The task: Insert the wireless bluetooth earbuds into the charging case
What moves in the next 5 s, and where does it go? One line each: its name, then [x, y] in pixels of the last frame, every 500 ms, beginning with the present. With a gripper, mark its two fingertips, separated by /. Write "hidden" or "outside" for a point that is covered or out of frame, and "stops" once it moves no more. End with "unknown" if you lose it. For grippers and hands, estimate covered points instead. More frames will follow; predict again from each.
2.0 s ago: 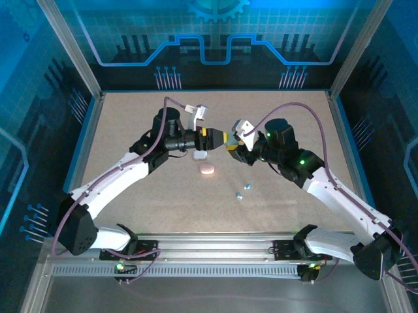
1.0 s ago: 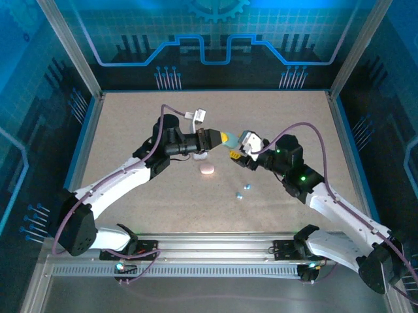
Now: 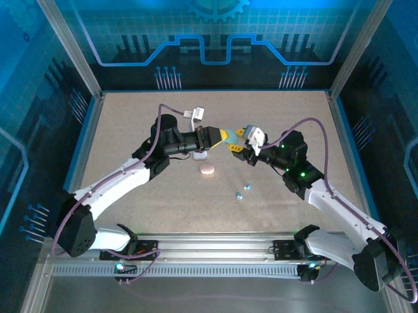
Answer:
teal charging case: [230, 137] [230, 137] [229, 136] [229, 137] [226, 140] [221, 145] [220, 147] stops
robot's left gripper: [225, 136]/[227, 135] [225, 136]/[227, 135] [225, 136]/[226, 135] [224, 136]/[226, 134] [218, 138]/[223, 145] [216, 144]/[219, 158] [218, 145]/[220, 156] [219, 146]/[221, 155] stops
robot's right gripper: [230, 143]/[235, 134] [230, 145]/[236, 134] [229, 145]/[236, 133] [229, 143]/[234, 133] [227, 146]/[230, 137] [225, 151]/[224, 143] [224, 153]/[224, 145] [224, 153]/[224, 145] [225, 153]/[225, 144] [226, 149]/[227, 139] [223, 151]/[225, 141]

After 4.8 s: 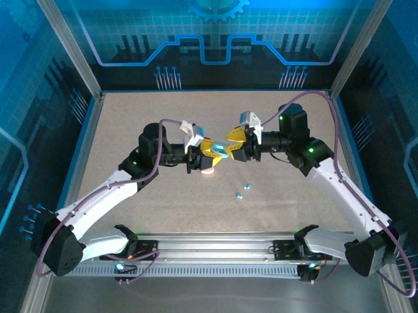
robot's right gripper: [226, 148]/[228, 138] [223, 147]/[225, 138] [224, 142]/[225, 140] [224, 142]/[225, 140] [224, 143]/[224, 141] [223, 143]/[224, 142] [223, 144]/[224, 142] [226, 139]/[231, 130] [244, 124]/[254, 116] [258, 170]/[266, 173] [247, 185]/[254, 188]

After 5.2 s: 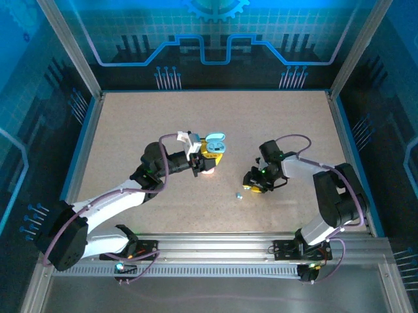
teal earbud: [247, 186] [243, 186] [239, 184] [238, 184] [238, 183] [238, 183] [239, 183] [239, 183] [240, 183] [240, 183] [238, 173]
robot's right gripper: [245, 186]/[251, 189] [242, 185]/[247, 187] [239, 180]/[246, 183] [237, 180]/[243, 182] [234, 178]/[240, 179] [235, 179]/[241, 180] [236, 181]/[241, 181] [235, 180]/[241, 180] [236, 181]/[241, 181] [236, 181]/[241, 181] [236, 178]/[239, 178]

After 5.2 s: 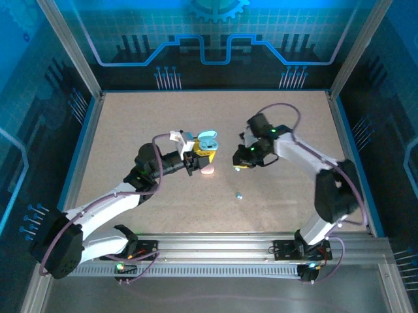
teal earbud: [237, 168] [229, 152] [226, 149] [222, 146] [220, 145] [219, 144] [218, 146] stops
robot's right gripper: [234, 165]/[237, 166] [225, 146]/[226, 148] [225, 141]/[226, 143] [218, 139]/[220, 140] [218, 140]/[220, 141] [218, 140]/[219, 141] [217, 141]/[218, 141] [216, 144]/[219, 144] [214, 144]/[221, 144] [217, 145]/[224, 145] [219, 145]/[223, 145]

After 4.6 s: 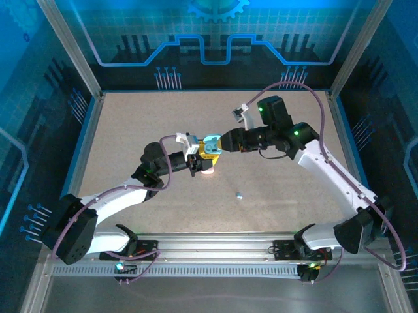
teal charging case: [213, 145] [213, 145] [212, 145] [212, 145] [207, 140] [205, 140] [205, 140] [205, 141] [205, 142] [207, 142] [213, 145]
teal earbud: [217, 148] [217, 148] [217, 149] [216, 149] [211, 143] [210, 143] [209, 143] [209, 144] [209, 145] [212, 145] [217, 147]
teal earbud: [239, 196] [239, 196] [239, 196] [239, 196] [239, 196] [239, 196] [238, 193] [237, 191] [236, 187] [230, 162] [223, 150]
robot's left gripper: [215, 146]/[218, 154] [215, 147]/[218, 154] [215, 147]/[218, 155] [215, 146]/[218, 154] [209, 141]/[213, 149] [207, 141]/[212, 149] [207, 142]/[211, 150] [207, 142]/[211, 150] [206, 143]/[211, 151] [209, 144]/[213, 151] [214, 146]/[218, 154]
robot's right gripper: [218, 145]/[225, 145] [219, 146]/[222, 146] [217, 143]/[220, 143] [221, 142]/[226, 142] [245, 182]/[252, 184] [236, 189]/[243, 189] [234, 192]/[240, 191] [236, 195]/[241, 194] [232, 183]/[235, 183] [226, 149]/[227, 151] [223, 142]/[224, 144]

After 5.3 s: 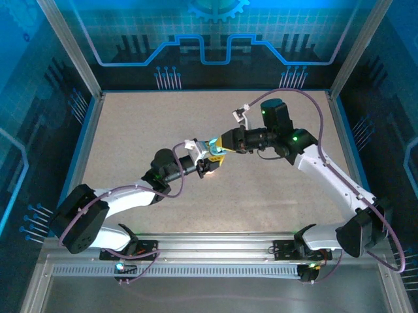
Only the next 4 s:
robot's right gripper: [217, 144]/[219, 145] [216, 144]/[218, 145] [213, 145]/[216, 145] [213, 145]/[218, 146] [214, 144]/[221, 144] [226, 128]/[236, 127] [220, 134]/[230, 134] [226, 145]/[233, 147] [225, 146]/[227, 148]

